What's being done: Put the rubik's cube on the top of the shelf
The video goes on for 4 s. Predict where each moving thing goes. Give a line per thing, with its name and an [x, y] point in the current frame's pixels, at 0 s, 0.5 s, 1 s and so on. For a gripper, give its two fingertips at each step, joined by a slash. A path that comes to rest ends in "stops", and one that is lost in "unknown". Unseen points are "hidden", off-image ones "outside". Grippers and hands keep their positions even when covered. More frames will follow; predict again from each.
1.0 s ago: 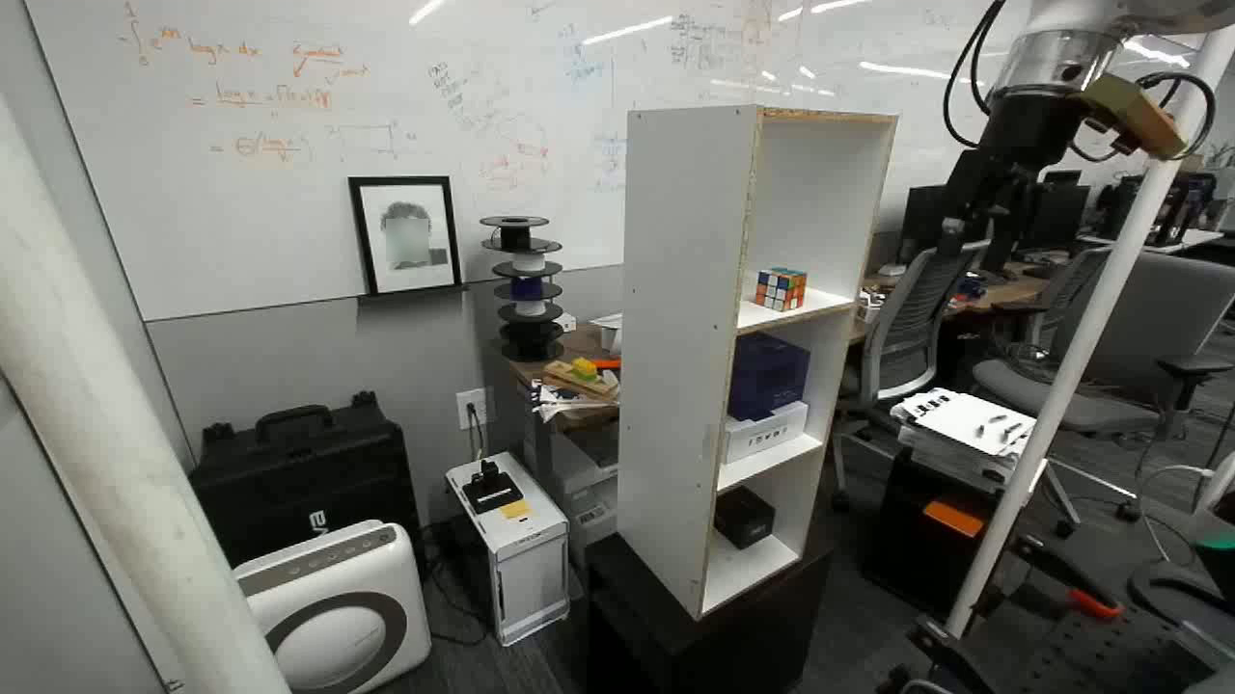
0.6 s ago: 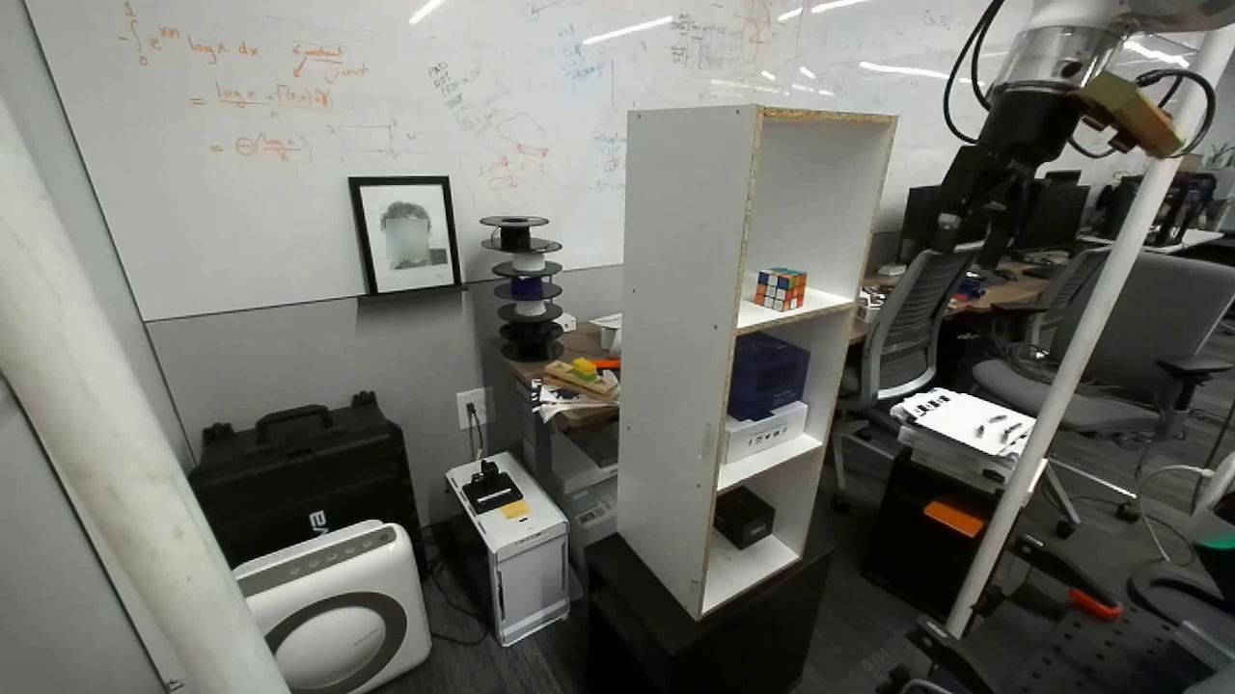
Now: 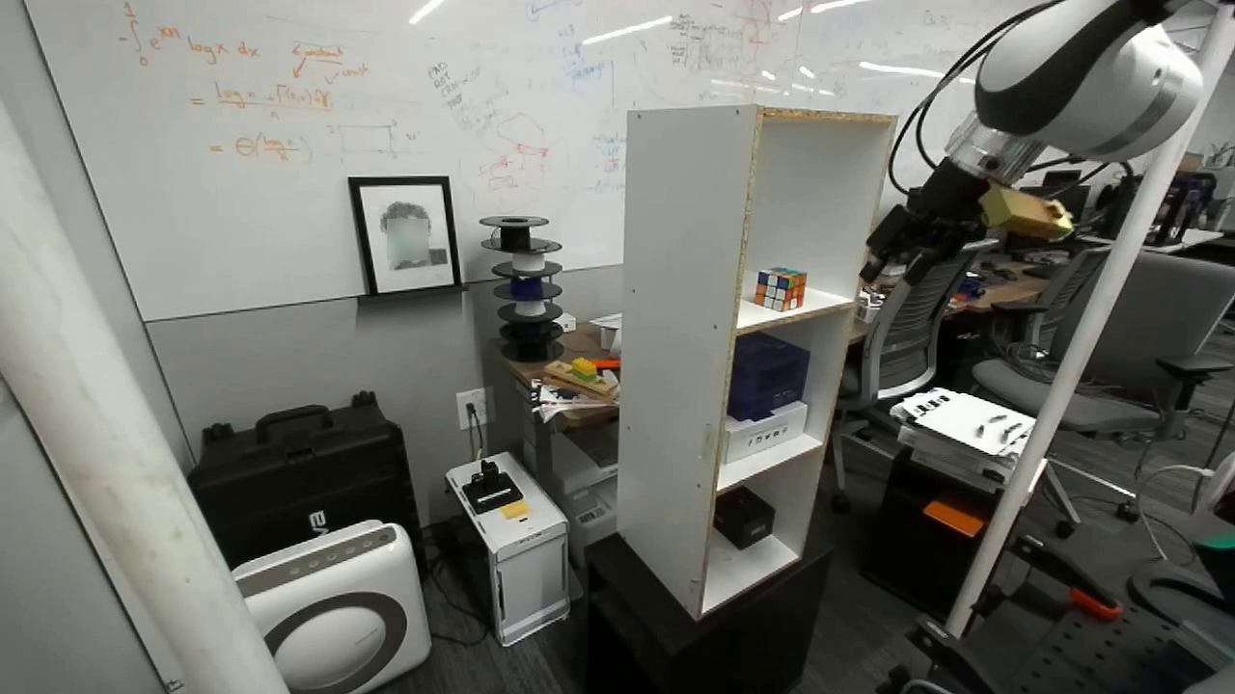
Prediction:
rubik's cube: [780, 289] [780, 289] [780, 289] [780, 290] [790, 291] [838, 262] [851, 160] [829, 32] [795, 73]
gripper: [906, 285]/[866, 283] [838, 315]/[800, 316] [822, 292]/[786, 296] [788, 290]/[762, 293] [801, 291]/[777, 293] [856, 281]/[832, 278] [876, 163]/[849, 145] [847, 38]/[817, 9] [808, 94]/[777, 78]

